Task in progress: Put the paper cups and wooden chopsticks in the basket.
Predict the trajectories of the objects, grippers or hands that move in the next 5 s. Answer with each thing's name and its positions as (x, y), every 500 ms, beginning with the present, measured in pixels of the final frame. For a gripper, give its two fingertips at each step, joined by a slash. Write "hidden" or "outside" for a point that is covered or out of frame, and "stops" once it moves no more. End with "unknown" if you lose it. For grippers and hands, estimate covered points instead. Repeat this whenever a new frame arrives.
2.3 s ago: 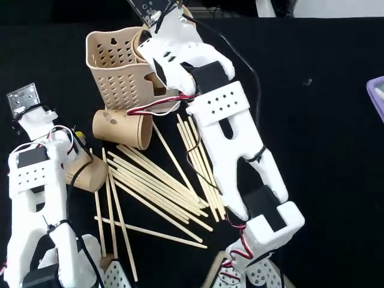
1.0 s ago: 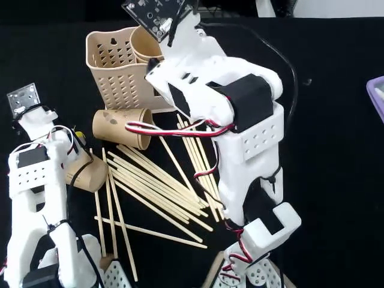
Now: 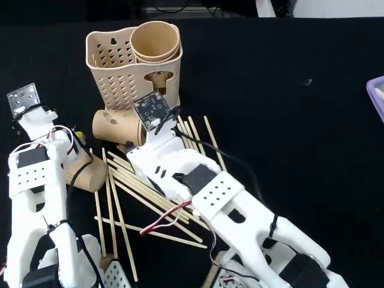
brown paper cup: (122, 128) (122, 128) (123, 128) (139, 113) (174, 76) (171, 33) (156, 19) (154, 30) (155, 41) (155, 46) (155, 46)
left gripper: (59, 153)/(78, 142) (59, 153)/(78, 142) (59, 153)/(78, 142) (59, 153)/(78, 142) (59, 153)/(78, 142) (59, 153)/(78, 142) (59, 153)/(78, 142) (59, 153)/(78, 142) (59, 153)/(78, 142) (60, 155)/(79, 144) (61, 161)/(85, 154)
right gripper: (128, 144)/(151, 131) (129, 145)/(150, 131) (134, 142)/(149, 130) (142, 130)/(154, 122) (162, 102)/(173, 94) (155, 62)/(167, 55) (145, 46)/(156, 39) (151, 57)/(164, 48) (162, 72)/(178, 61) (172, 105)/(189, 93) (175, 144)/(192, 133)

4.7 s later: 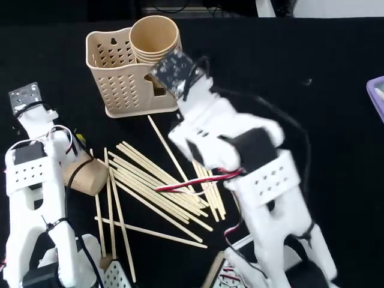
brown paper cup: (80, 172) (80, 176) (77, 163) (74, 149) (71, 139) (71, 141) (71, 140) (36, 143) hidden (25, 172) (28, 161)
wooden chopstick: (110, 203) (110, 203) (118, 202) (126, 200) (132, 199) stops
wooden chopstick: (122, 224) (121, 225) (129, 223) (138, 222) (144, 221) (144, 221) stops
left gripper: (60, 156)/(80, 146) (62, 164)/(88, 159) (59, 171)/(86, 172) (56, 178)/(84, 184) (51, 179)/(82, 189) (42, 161)/(77, 161) (56, 155)/(88, 151) (44, 146)/(57, 144) (23, 159)/(33, 157) (35, 168)/(46, 163) (38, 162)/(49, 156)
right gripper: (175, 122)/(193, 110) (175, 159)/(192, 148) stops

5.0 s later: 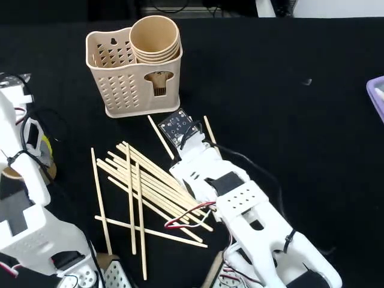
brown paper cup: (28, 161) (2, 147) (49, 85) (95, 24) (127, 24) (139, 33) (153, 29) (154, 37) (154, 41) stops
left gripper: (38, 162)/(49, 156) (13, 144)/(23, 139) (62, 92)/(74, 91) (112, 40)/(125, 42) (140, 38)/(152, 41) (146, 41)/(159, 44) (152, 40)/(169, 44) (147, 38)/(169, 40) (123, 45)/(149, 49) (62, 68)/(91, 69) (56, 131)/(82, 131)
right gripper: (175, 159)/(192, 148) (175, 159)/(192, 148) (175, 159)/(192, 148) (175, 160)/(193, 148) (176, 158)/(194, 148) (176, 158)/(194, 148) (176, 158)/(194, 148) (176, 158)/(194, 148) (176, 158)/(194, 148) (178, 159)/(196, 148) (187, 160)/(207, 151)

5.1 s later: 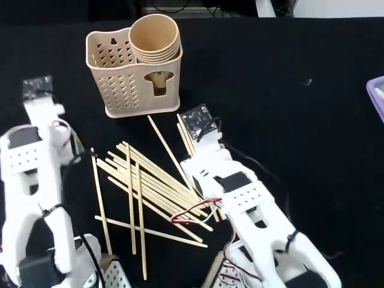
wooden chopstick: (198, 172) (198, 172) (198, 172) (198, 172) (197, 169) (202, 167) (211, 161) (210, 147) (184, 158) (173, 160) hidden
wooden chopstick: (199, 163) (199, 163) (199, 163) (199, 163) (199, 164) (206, 164) (215, 160) (214, 148) (210, 178) (211, 177) hidden
wooden chopstick: (204, 170) (204, 170) (204, 170) (204, 170) (203, 170) (209, 170) (218, 165) (211, 137) (178, 99) (167, 92) (117, 57)
wooden chopstick: hidden (207, 166) (207, 166) (207, 166) (205, 166) (211, 166) (219, 162) (214, 139) (186, 110) (174, 102) (125, 67)
wooden chopstick: hidden (223, 164) (223, 164) (222, 164) (214, 164) (215, 164) (221, 160) (222, 144) hidden hidden hidden
left gripper: (55, 144)/(80, 144) (69, 165)/(91, 164) (71, 167)/(94, 165) (71, 167)/(94, 165) (71, 167)/(94, 165) (71, 167)/(94, 165) (71, 167)/(94, 165) (71, 167)/(94, 166) (74, 170)/(97, 171) (75, 171)/(99, 174) (75, 172)/(100, 175)
right gripper: (188, 161)/(209, 151) (188, 160)/(215, 148) (190, 162)/(219, 150) (192, 164)/(217, 153) (193, 164)/(210, 155) (197, 162)/(210, 154) (203, 154)/(213, 147) (198, 128)/(208, 121) (174, 104)/(186, 98) (164, 98)/(176, 91) (111, 61)/(121, 51)

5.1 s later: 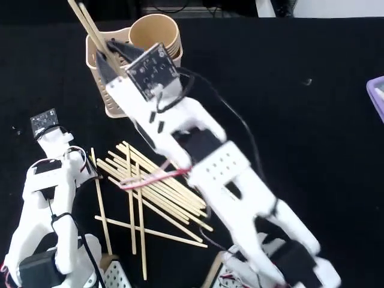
wooden chopstick: (106, 49) (90, 24) (95, 35) (101, 46) (106, 57) stops
wooden chopstick: (113, 59) (95, 30) (100, 39) (106, 47) (112, 56) stops
wooden chopstick: hidden hidden hidden hidden hidden hidden hidden (209, 148) (209, 149) (213, 159) (216, 176)
right gripper: (98, 52)/(108, 41) (65, 0)/(78, 0) (97, 46)/(113, 42) (130, 93)/(148, 84) (162, 139)/(182, 126) (178, 150)/(198, 137) (195, 162)/(214, 148) (211, 173)/(229, 158) (219, 171)/(235, 156) (230, 184)/(242, 171) (230, 197)/(239, 186)

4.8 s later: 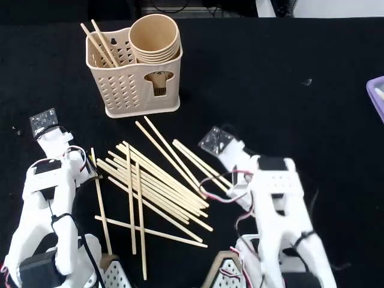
wooden chopstick: (213, 179) (212, 182) (211, 184) (211, 182) (176, 123) (135, 52) (113, 29) (107, 33) (103, 49) (102, 55) (102, 55)
wooden chopstick: (217, 175) (215, 178) (214, 181) (213, 179) (178, 122) (137, 52) (115, 28) (110, 32) (108, 49) (107, 55) (107, 55)
right gripper: (234, 198)/(244, 187) (224, 195)/(233, 185) (213, 191)/(222, 182) (206, 184)/(214, 176) (172, 129)/(181, 120) (121, 41)/(134, 36) (93, 6)/(105, 1) (92, 19)/(108, 10) (119, 62)/(138, 50) (142, 130)/(162, 115) (157, 166)/(175, 151)

